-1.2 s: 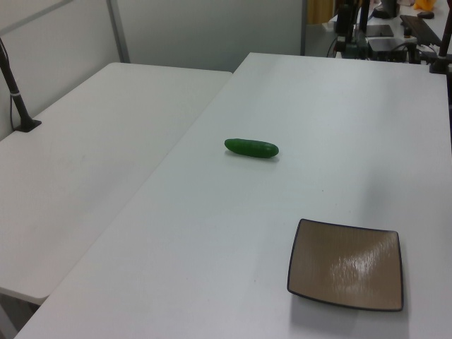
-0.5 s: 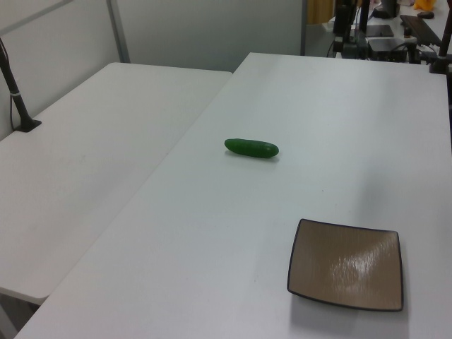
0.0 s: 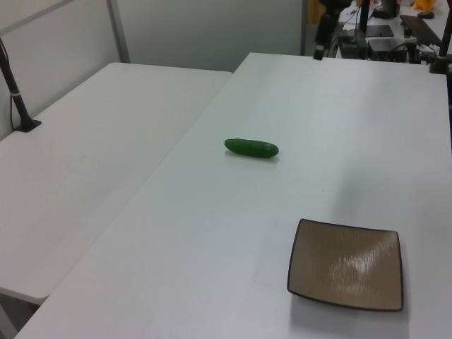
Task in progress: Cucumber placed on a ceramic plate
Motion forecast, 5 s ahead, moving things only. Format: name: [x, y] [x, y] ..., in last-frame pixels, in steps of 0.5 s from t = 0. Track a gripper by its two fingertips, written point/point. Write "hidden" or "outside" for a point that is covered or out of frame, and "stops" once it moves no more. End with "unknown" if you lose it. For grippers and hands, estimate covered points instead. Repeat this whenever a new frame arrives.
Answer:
green cucumber: [251, 148] [251, 148] [251, 148] [251, 148] [251, 148] [251, 148] [251, 148] [251, 148] [251, 148] [248, 134] [259, 121]
gripper: [321, 50]/[314, 61] [300, 60]/[291, 71] [286, 72]/[277, 84] [269, 91]/[258, 103] [259, 110]/[248, 124] [255, 125]/[244, 140] [255, 132]/[244, 148] [255, 140]/[246, 157] [252, 147]/[248, 155] [248, 137]/[244, 145] [257, 120]/[252, 128]

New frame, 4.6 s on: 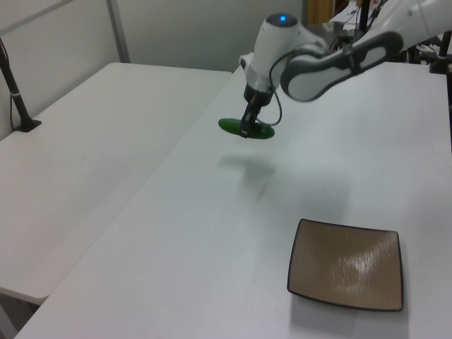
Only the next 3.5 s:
green cucumber: [246, 129] [264, 118] [302, 141] [339, 203] [355, 254] [352, 263] [350, 267] [350, 267]
gripper: [247, 128]/[243, 137] [266, 118]/[261, 126] [302, 140]/[298, 149] [339, 201]/[338, 215] [355, 250]/[355, 266] [351, 236]/[349, 269] [342, 145]/[329, 168] [344, 75]/[325, 89]

